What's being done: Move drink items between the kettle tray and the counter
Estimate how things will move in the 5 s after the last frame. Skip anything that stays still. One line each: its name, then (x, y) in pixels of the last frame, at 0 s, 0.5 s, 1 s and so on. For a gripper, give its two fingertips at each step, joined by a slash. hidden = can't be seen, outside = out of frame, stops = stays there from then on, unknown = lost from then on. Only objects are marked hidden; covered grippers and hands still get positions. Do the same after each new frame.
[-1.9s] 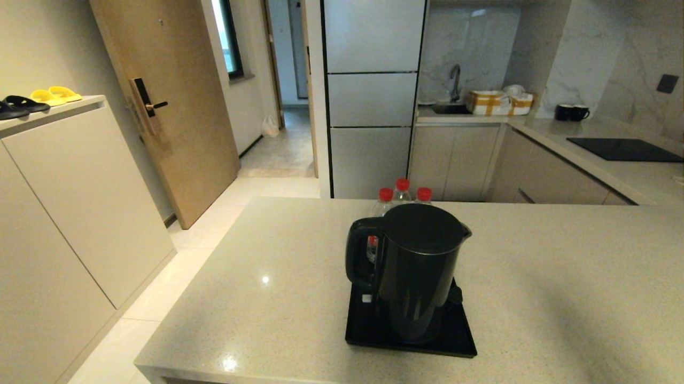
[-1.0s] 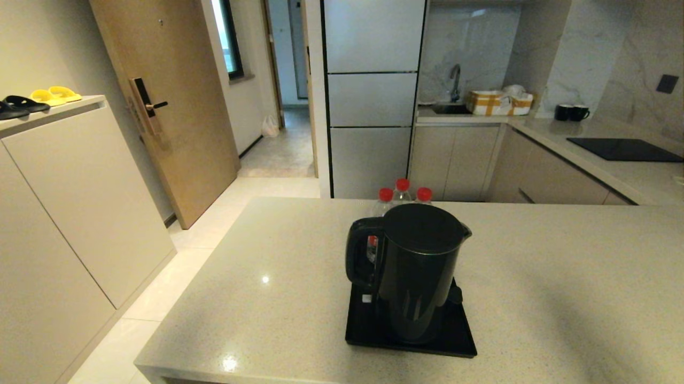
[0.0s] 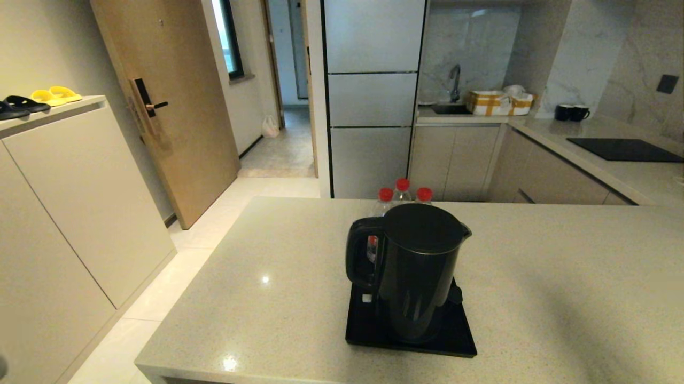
robot's left gripper: outside (222, 275)/(223, 276) (290, 281)/(291, 282) (306, 251)/(310, 255) (310, 255)/(338, 276) (318, 237)/(360, 260) (313, 227)/(359, 245) (325, 218)/(373, 230) (331, 227)/(373, 238) (347, 224)/(359, 226) (346, 218)/(357, 220)

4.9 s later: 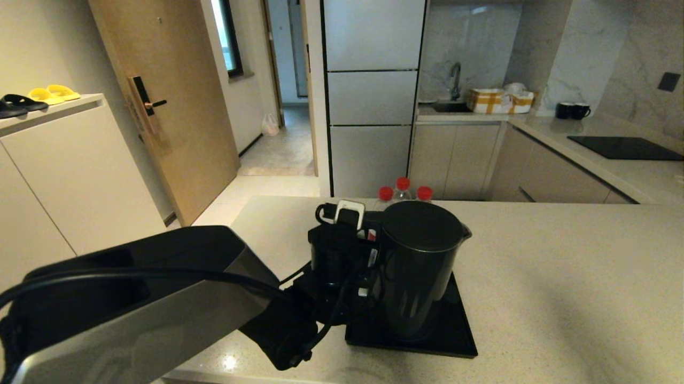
black electric kettle: (411, 266) (409, 258) (402, 245) (369, 237) (336, 228) (304, 220) stops
robot's left gripper: (346, 219)/(357, 221) (345, 210)/(357, 212) (334, 196)/(345, 197) (282, 167)/(293, 167) (263, 178)/(273, 178) (254, 197)/(263, 196) (252, 207)/(262, 207) (250, 212)/(260, 212) (248, 212)/(259, 212) (249, 205)/(264, 205) (240, 208)/(273, 208)

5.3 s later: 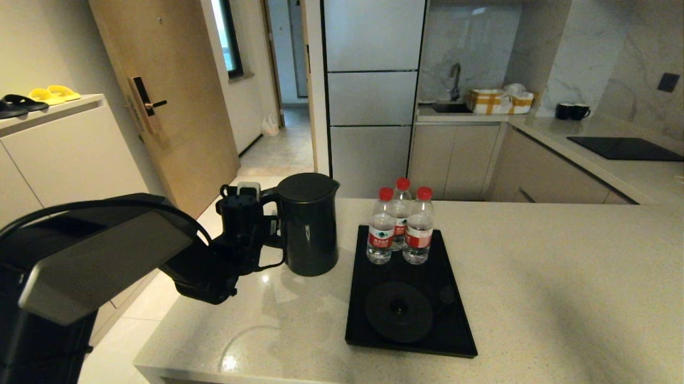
robot's left gripper: (236, 210)/(274, 211) (238, 217)/(281, 219) (231, 220)/(279, 221) (233, 221)/(288, 226) (287, 257)/(319, 270) (284, 287)/(287, 289) (77, 239)/(81, 239) outside outside outside outside

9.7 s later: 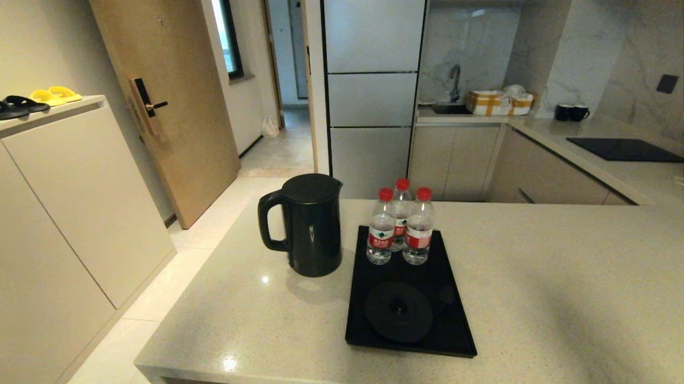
robot's left gripper: outside outside (126, 248)/(129, 248) (214, 222)/(240, 227) (226, 228)/(266, 237) (231, 224)/(276, 234) (227, 221)/(272, 229) (229, 219)/(272, 223) (231, 221)/(274, 223) (238, 219)/(271, 220) (250, 218)/(262, 218)

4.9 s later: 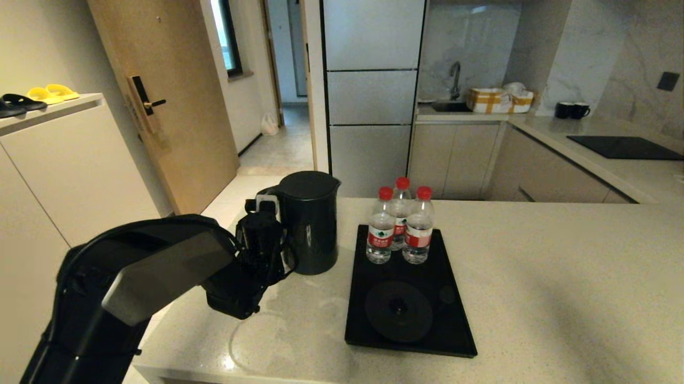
black electric kettle: (303, 221) (300, 227) (297, 228) (310, 228) (350, 246) (382, 261) (405, 272) stops
robot's left gripper: (251, 218)/(262, 218) (248, 218)/(259, 217) (240, 217)/(252, 216) (236, 199)/(249, 198) (283, 214)/(296, 215) (323, 219)/(336, 221) (338, 233)/(350, 234) (341, 251)/(353, 253) (340, 257)/(353, 261) (330, 244)/(342, 247) (333, 241)/(345, 244)

